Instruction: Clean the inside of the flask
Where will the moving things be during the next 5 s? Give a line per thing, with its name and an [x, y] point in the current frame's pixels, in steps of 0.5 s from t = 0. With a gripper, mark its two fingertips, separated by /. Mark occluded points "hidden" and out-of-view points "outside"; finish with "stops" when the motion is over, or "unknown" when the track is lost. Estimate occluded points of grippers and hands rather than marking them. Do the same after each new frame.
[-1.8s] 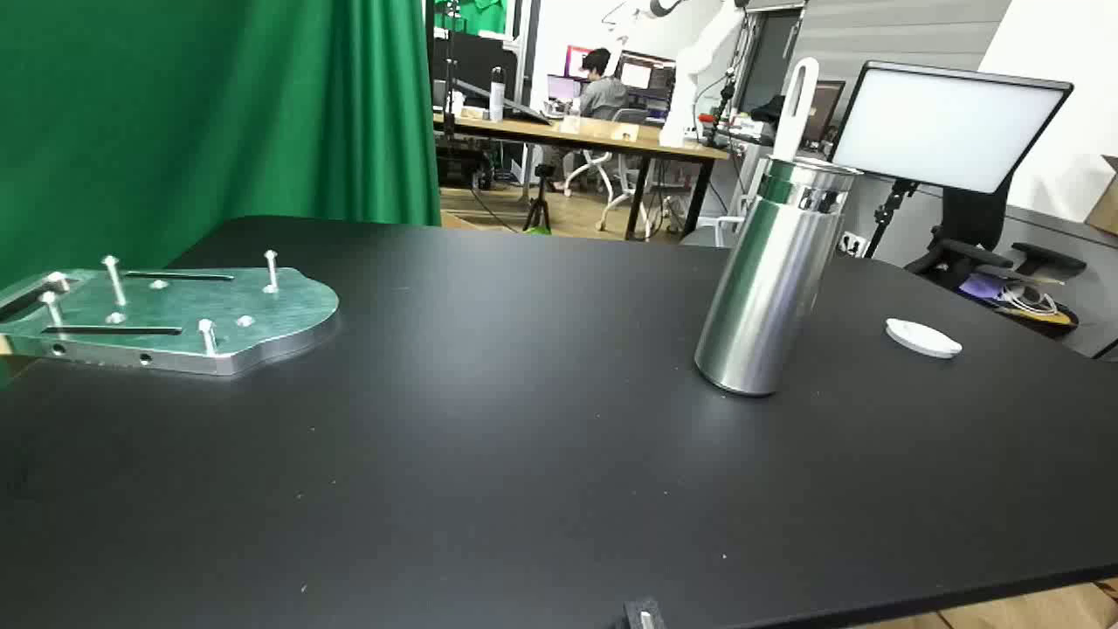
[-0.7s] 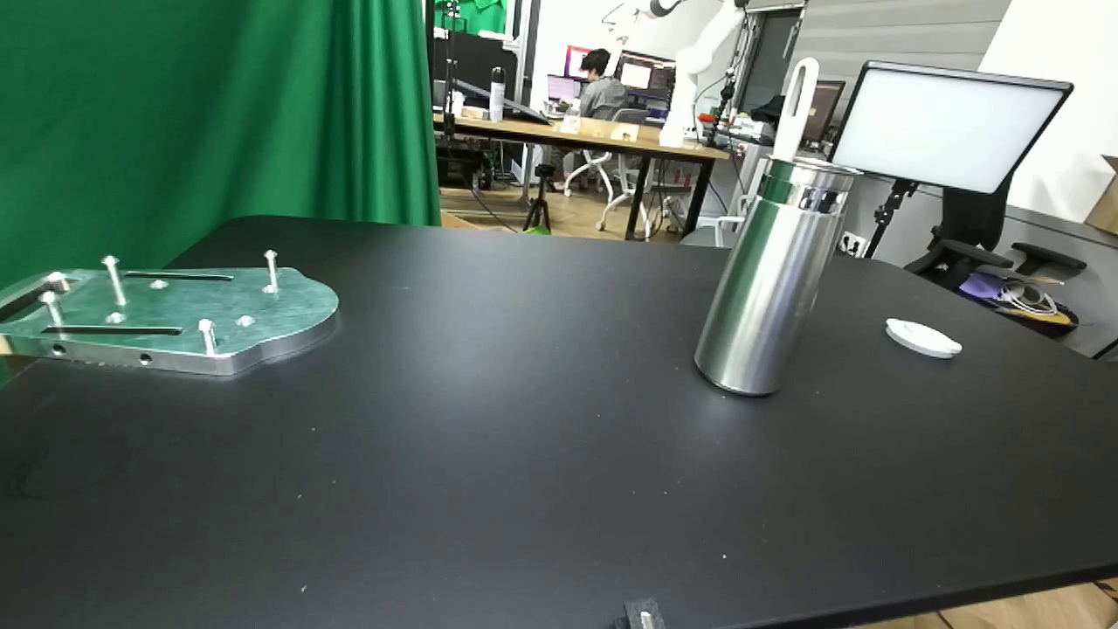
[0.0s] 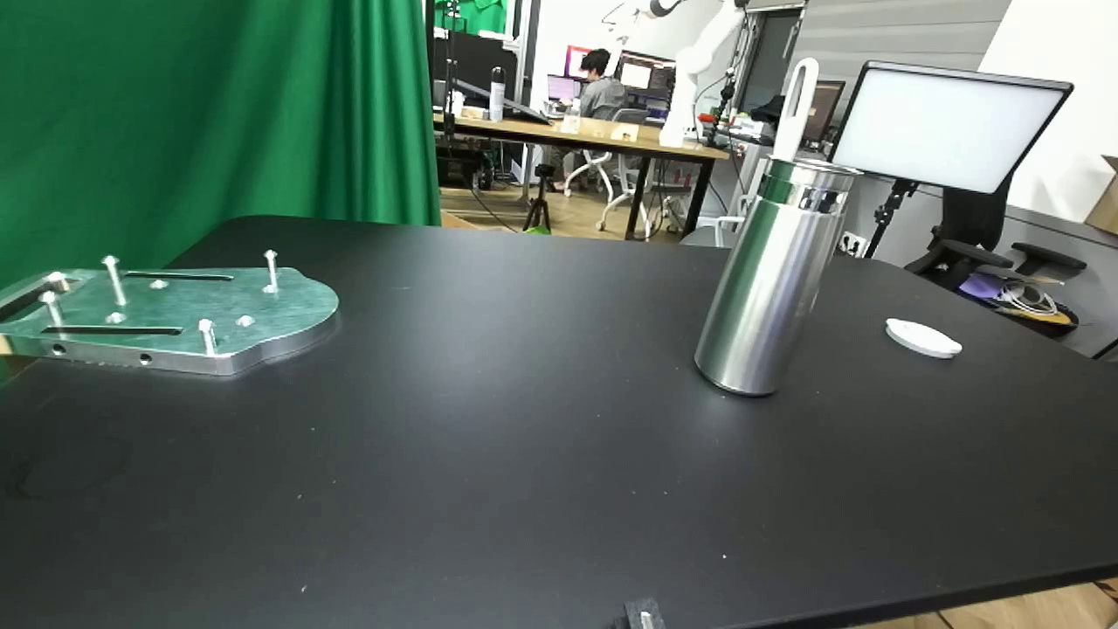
white bottle brush: [774, 213] [774, 213] [774, 213] [774, 213] [772, 213] [770, 213] [770, 213] [770, 213] [775, 213] [786, 182] [813, 124]
black robot gripper: outside outside [796, 83]/[863, 99] [805, 110]/[830, 115] outside outside [795, 9]/[871, 22] [786, 74]/[848, 87] [793, 110]/[821, 114] [805, 65]/[826, 68] outside

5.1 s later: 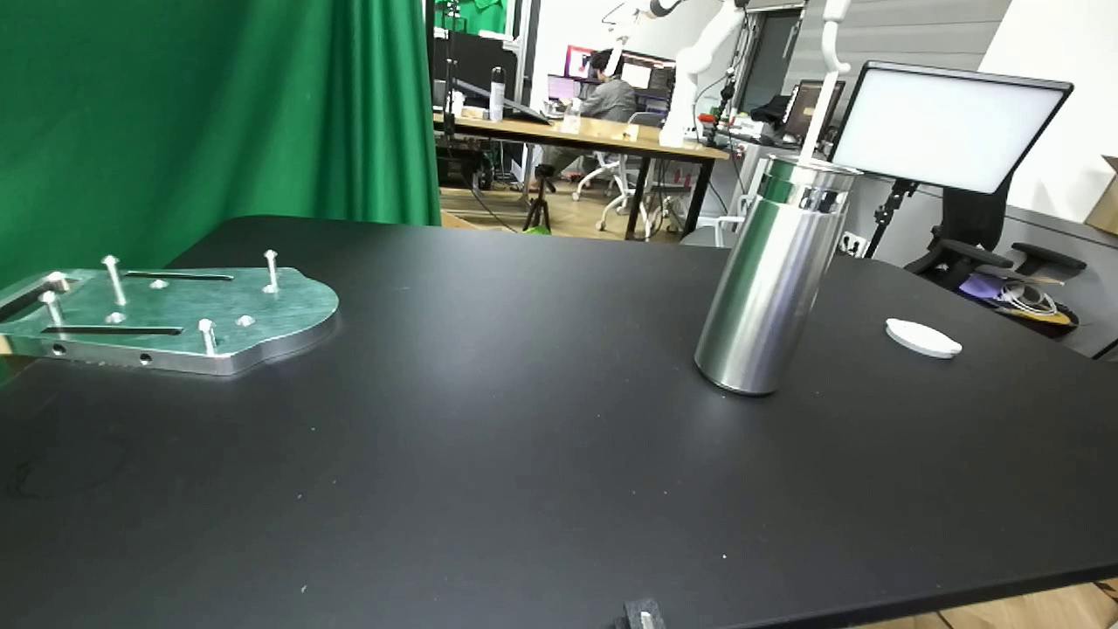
stainless steel flask: [770, 278] [787, 284] [789, 282] [792, 281] [801, 284] [805, 284] [808, 283] [810, 281] [813, 286] [809, 288] [776, 276]
white bottle brush: [821, 108] [811, 162] [814, 161] [827, 139] [843, 120] [850, 109] [854, 100] [857, 91] [838, 162] [833, 185] [842, 100]
black robot gripper: outside [828, 70]/[851, 72] [837, 34]/[859, 37] outside outside outside outside outside [869, 47]/[891, 50] [854, 107]/[875, 110] outside

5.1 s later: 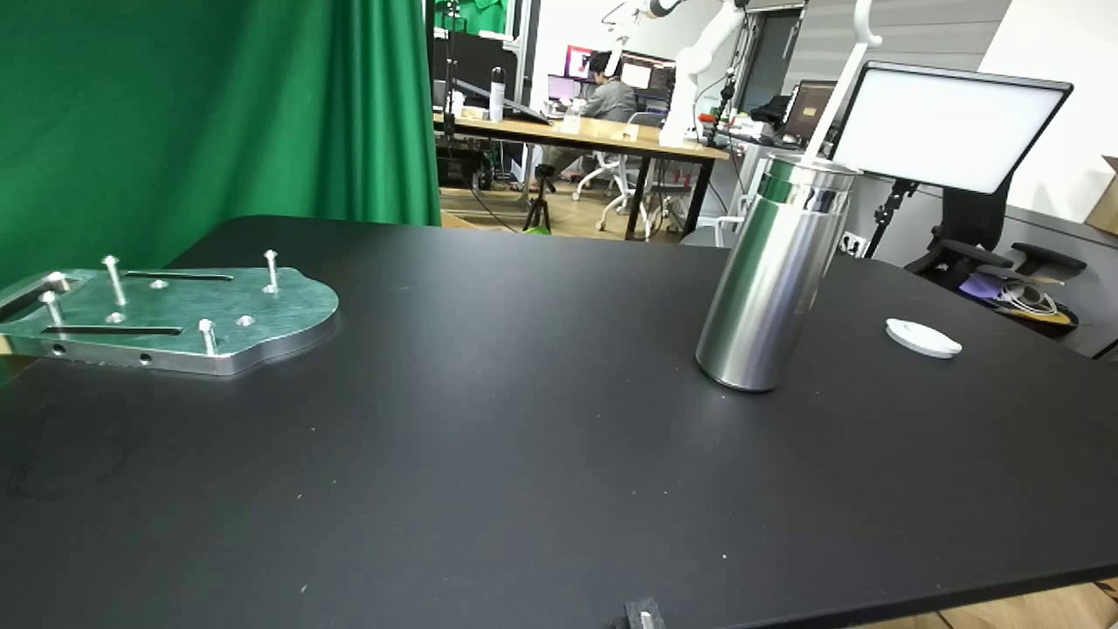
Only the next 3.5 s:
white bottle brush: [844, 89] [822, 174] [805, 220] [805, 184] [819, 107] [820, 109] [810, 163] [804, 189]
black robot gripper: outside [861, 66]/[884, 71] [833, 117]/[854, 122] [833, 76]/[856, 80] outside outside [850, 42]/[872, 48] [840, 79]/[861, 84]

